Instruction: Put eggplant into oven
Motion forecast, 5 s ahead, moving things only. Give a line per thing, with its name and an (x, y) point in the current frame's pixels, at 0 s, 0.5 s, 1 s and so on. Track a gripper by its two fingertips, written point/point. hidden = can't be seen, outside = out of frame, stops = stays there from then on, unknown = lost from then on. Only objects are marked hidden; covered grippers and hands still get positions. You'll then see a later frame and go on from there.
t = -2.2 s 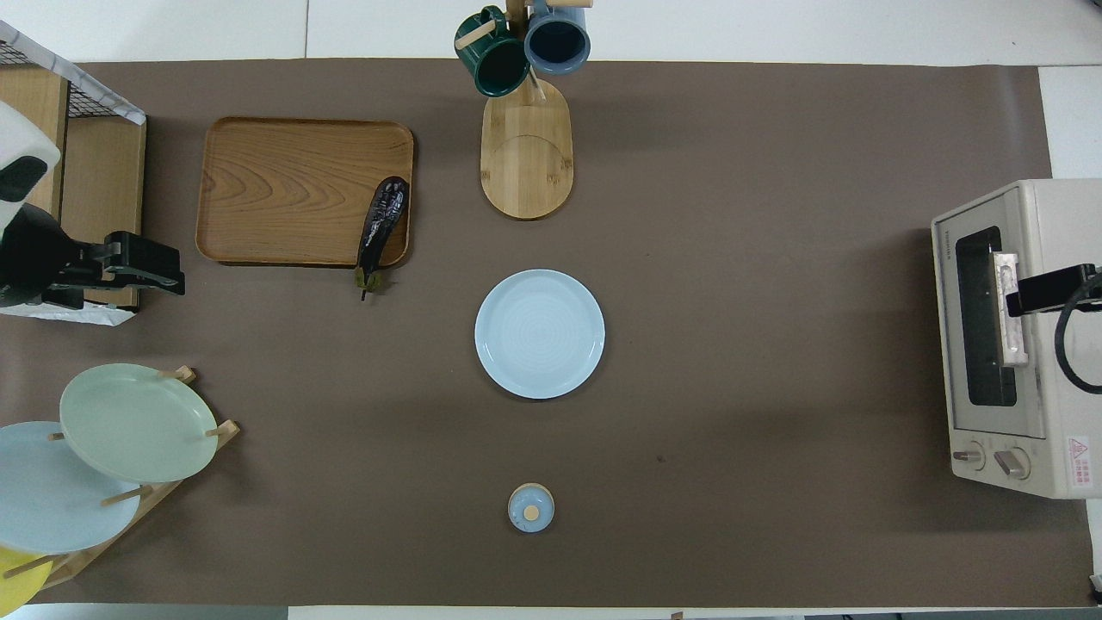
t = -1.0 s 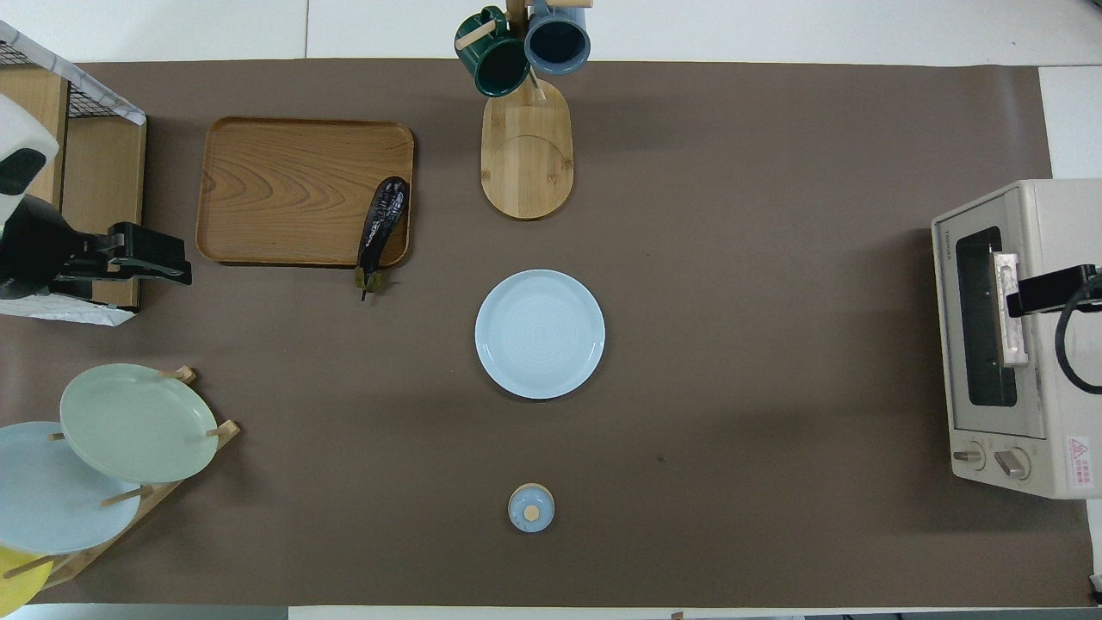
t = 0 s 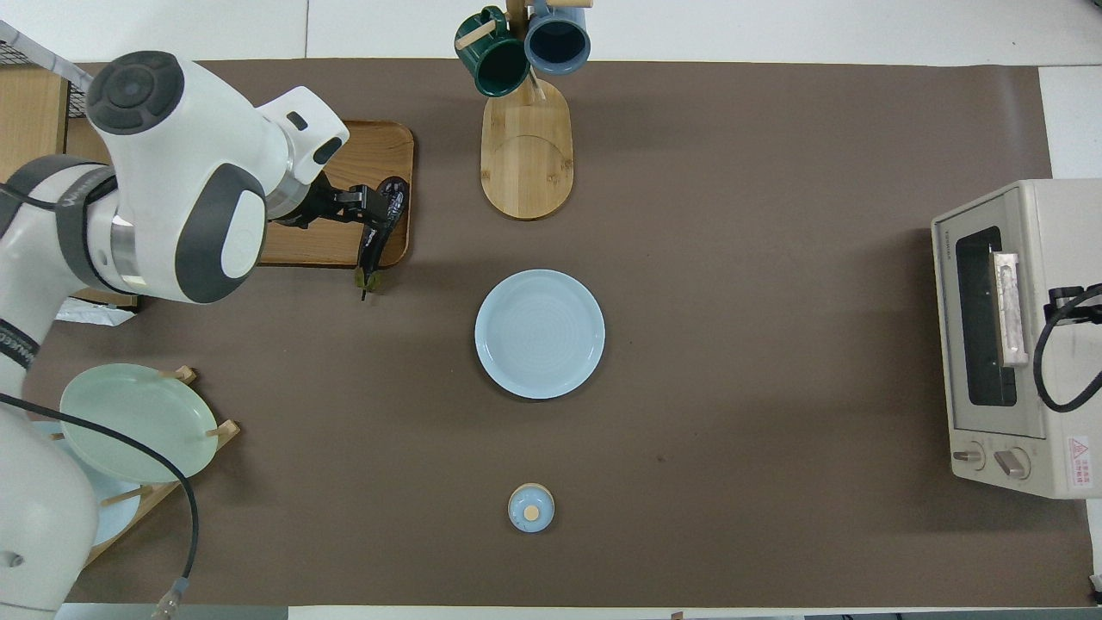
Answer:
dark purple eggplant: (382, 227) (382, 227) (382, 227) (382, 227) (387, 225) (386, 213) (399, 228) (472, 294) (541, 341) (543, 344) (529, 342)
oven door with glass window: (988, 315) (988, 315) (988, 315) (988, 315) (988, 315) (984, 315) (964, 316) (927, 319) (900, 323) stops
robot's left gripper: (371, 218)/(304, 218) (408, 223)/(349, 218) (409, 225)/(351, 219) (407, 231)/(354, 225) (400, 231)/(370, 228) (400, 203)/(375, 203) (397, 213)/(370, 217) (496, 288)/(466, 292) (559, 332)/(532, 334) (558, 327)/(533, 330) (554, 307)/(497, 314)
robot's right gripper: (1056, 314)/(1055, 314) (1038, 317)/(1037, 317) (1027, 292)/(1026, 292) (1032, 290)/(1031, 290) (1000, 285)/(1000, 285) (999, 288)/(998, 288) (950, 290)/(950, 290) (875, 298)/(875, 298) (835, 310)/(835, 310) (812, 321)/(811, 321) (807, 309)/(792, 308)

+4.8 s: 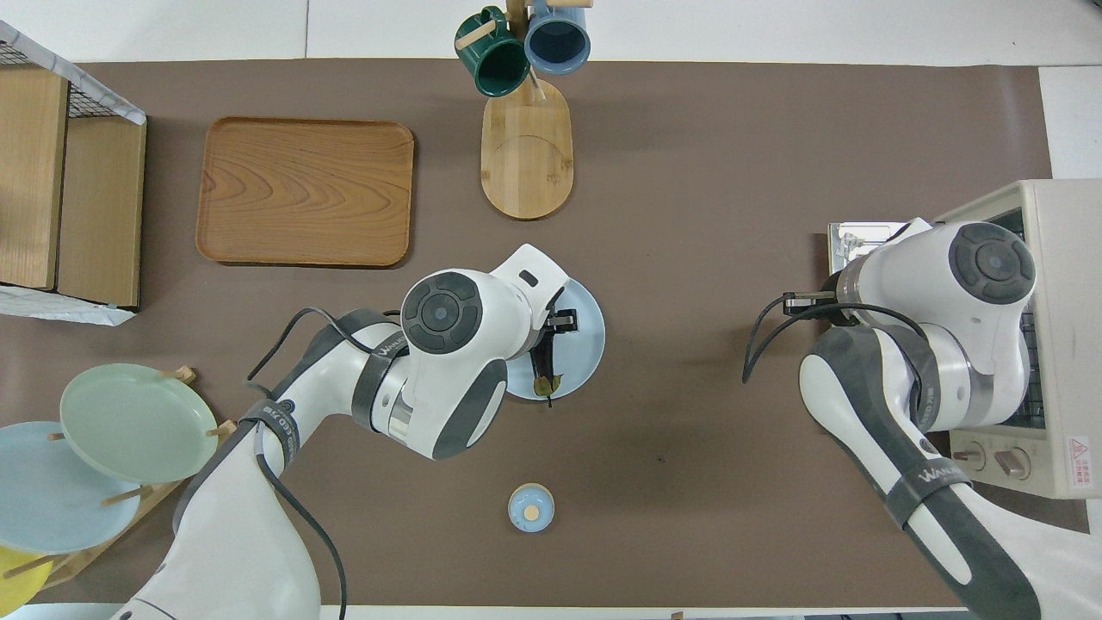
dark purple eggplant: (539, 343) (517, 340) (525, 336) hidden (541, 338) (541, 325) (576, 331) (618, 343) hidden hidden hidden
light blue plate: (539, 334) (539, 334) (539, 334) (539, 334) (539, 334) (539, 334) (578, 344) (630, 341) (784, 307) hidden hidden
robot's left gripper: (560, 320)/(517, 325) (503, 259)/(437, 271) (344, 220)/(271, 228) (217, 266)/(131, 270) (212, 289)/(124, 293) (196, 282)/(104, 284) (206, 296)/(116, 299) stops
robot's right gripper: (804, 312)/(803, 312) (801, 309)/(752, 309) (672, 311)/(604, 311) (531, 340)/(468, 339) (518, 358)/(468, 360) (515, 375)/(476, 378) (516, 366)/(514, 367) (567, 352)/(565, 352) (712, 306)/(711, 306) (825, 326)/(823, 327) (905, 330)/(903, 331)

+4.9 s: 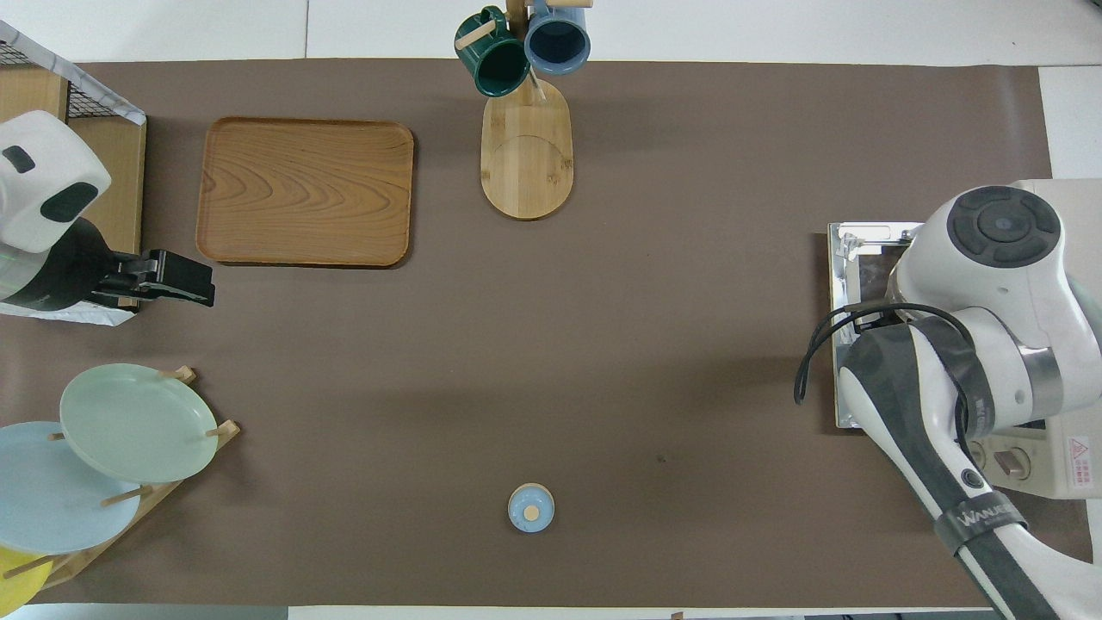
oven door with glass window: (894, 324) (894, 324) (894, 324) (894, 324) (894, 324) (894, 324) (895, 324) (906, 322) (955, 317) (988, 315) (988, 315)
robot's right gripper: (897, 329)/(895, 330) (925, 330)/(923, 331) (927, 334)/(896, 338) (836, 308)/(830, 309) (809, 319)/(808, 319) (819, 323)/(819, 323) (824, 322)/(824, 322) (869, 312)/(869, 313) (956, 311)/(955, 312) (1021, 337)/(1017, 339) (1042, 294)/(994, 304)

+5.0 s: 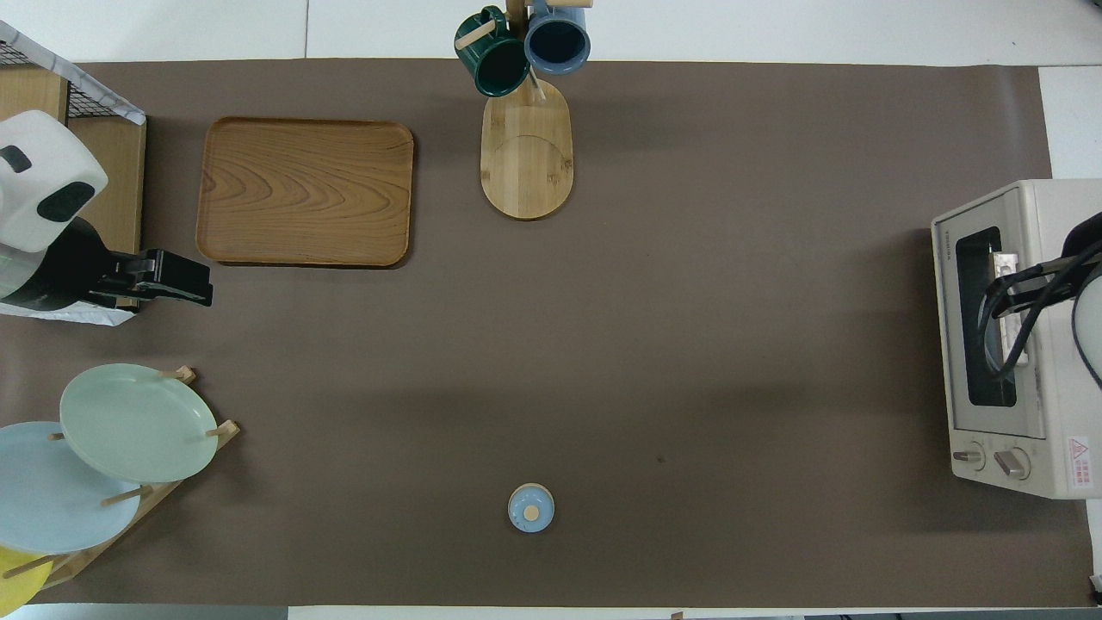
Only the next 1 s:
robot's right gripper: (1040, 296)/(996, 306) (1060, 284)/(969, 292) (1069, 299)/(977, 307)

